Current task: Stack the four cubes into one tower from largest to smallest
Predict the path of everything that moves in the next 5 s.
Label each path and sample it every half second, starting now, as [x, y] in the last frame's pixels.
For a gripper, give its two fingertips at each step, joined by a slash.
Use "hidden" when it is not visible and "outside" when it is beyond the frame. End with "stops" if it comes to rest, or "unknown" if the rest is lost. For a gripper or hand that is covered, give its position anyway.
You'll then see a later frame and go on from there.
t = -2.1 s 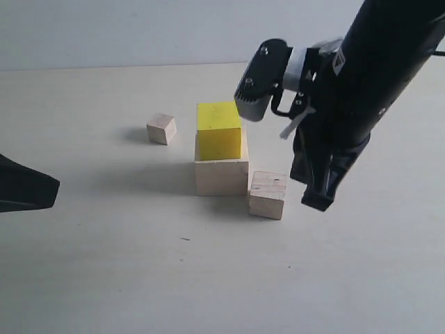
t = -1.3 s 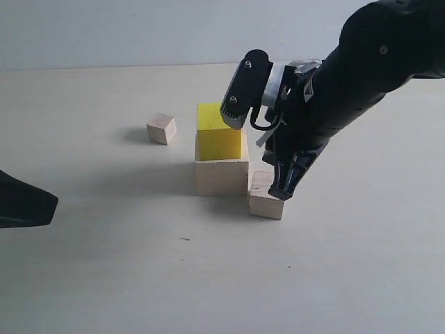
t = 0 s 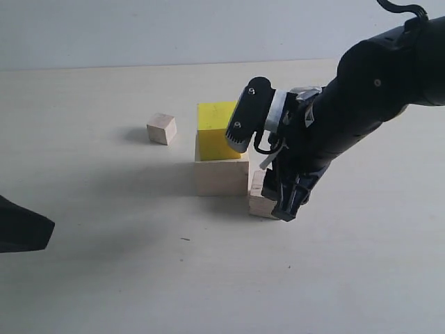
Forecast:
medium wooden cube: [268, 195] [268, 195] [268, 193] [268, 193] [272, 196] [274, 201] stops
robot's left gripper: [52, 235]/[52, 235] [45, 258]/[46, 258] [47, 254]/[48, 254] [47, 254]/[47, 254] [48, 251]/[48, 252] [50, 245]/[51, 245] [51, 241]/[52, 241] [52, 239]/[52, 239] [52, 238]/[53, 238] stops
robot's right gripper: [267, 197]/[280, 158] [272, 206]/[282, 166] [267, 211]/[276, 173] [263, 208]/[272, 170] [280, 213]/[287, 174] [276, 200]/[285, 160] [269, 202]/[279, 163] [269, 193]/[282, 153] [257, 200]/[267, 160] [261, 173]/[274, 129] [282, 196]/[293, 159]

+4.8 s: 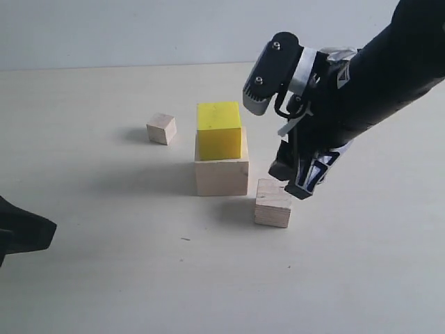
medium wooden cube: [273, 203] [273, 203] [273, 203] [274, 204] [278, 205] [281, 207] [291, 180] [277, 72] [253, 82] [233, 90] [223, 89]
robot's left gripper: [53, 237]/[54, 237] [55, 236]/[56, 236] [55, 234]/[55, 234] [55, 231]/[55, 231] [55, 230]/[55, 230] [55, 231]/[55, 231] [53, 237]/[53, 237] [53, 248]/[53, 248] stops
robot's right gripper: [275, 178]/[292, 138] [283, 233]/[283, 197] [268, 200]/[272, 163] [263, 199]/[269, 163] [267, 217]/[273, 179] [269, 216]/[274, 186] [283, 198]/[293, 168] [265, 74]/[290, 51] [229, 80]/[267, 70] [203, 86]/[247, 86] [195, 75]/[239, 73]

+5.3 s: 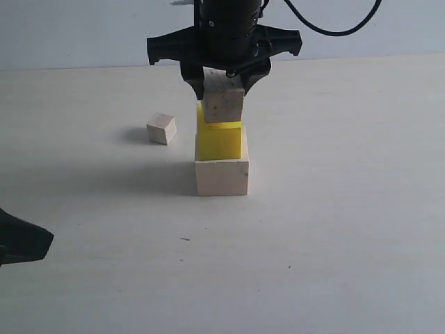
medium wooden cube: [223, 95] [221, 97] [220, 99] [220, 100] [220, 101] stops
robot's left gripper: [50, 246]/[51, 247] [50, 246]/[51, 247] [50, 246]/[51, 247] [50, 246]/[51, 247] [50, 246]/[51, 247] [50, 246]/[51, 247] [50, 246]/[51, 247] [50, 246]/[51, 247] [50, 247]/[50, 247] [50, 233]/[50, 233] [69, 95]/[69, 96]
robot's right gripper: [198, 93]/[240, 90] [199, 96]/[239, 93] [196, 97]/[237, 96] [198, 100]/[238, 99] [198, 100]/[238, 99] [193, 100]/[239, 99] [190, 101]/[240, 99] [180, 101]/[246, 98] [166, 43]/[248, 51] outside [385, 123]/[385, 123]

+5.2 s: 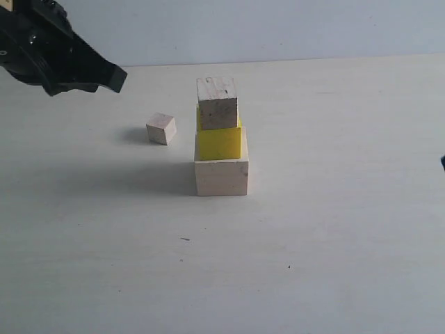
small wooden cube: [161, 129] [161, 129] [161, 129] [161, 129] [161, 129] [161, 129] [161, 129] [158, 130] [140, 137] [122, 143] [82, 208]
robot's left gripper: [97, 85]/[98, 85] [75, 115]/[76, 115] [115, 112]/[115, 112] [115, 114]/[149, 116] [136, 106]/[167, 115] [141, 109]/[171, 122] [144, 120]/[173, 132] [152, 120]/[181, 133] [155, 123]/[173, 131] [113, 135]/[135, 142] [69, 203]/[99, 204]

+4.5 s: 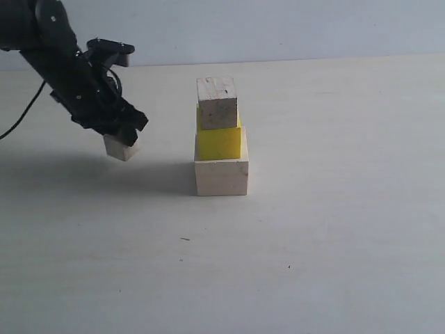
small wooden cube: [122, 143] [82, 208] [81, 211] stops
robot's left gripper: [113, 135]/[135, 142] [69, 203]/[99, 204] [68, 206]/[98, 206] [69, 210]/[99, 210] [58, 221]/[105, 219] [61, 195]/[100, 192] [57, 208]/[105, 207] [63, 200]/[109, 202] [68, 201]/[109, 204] [69, 209]/[110, 212] [67, 207]/[108, 212]

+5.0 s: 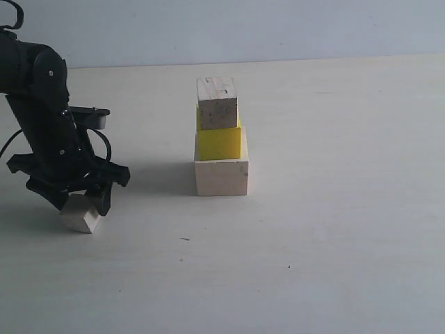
small wooden cube: [81, 213] [81, 213] [81, 213] [80, 214] [91, 172] [112, 102] [132, 32] [157, 10] [184, 21] [212, 32] [220, 48]
robot's left gripper: [67, 207]/[108, 212] [69, 204]/[109, 209] [70, 207]/[109, 212] [67, 217]/[105, 222] [72, 216]/[100, 220] [78, 78]/[106, 85] outside outside/[184, 9] [211, 38]/[218, 54] [236, 25]/[243, 44] [238, 41]/[244, 58]

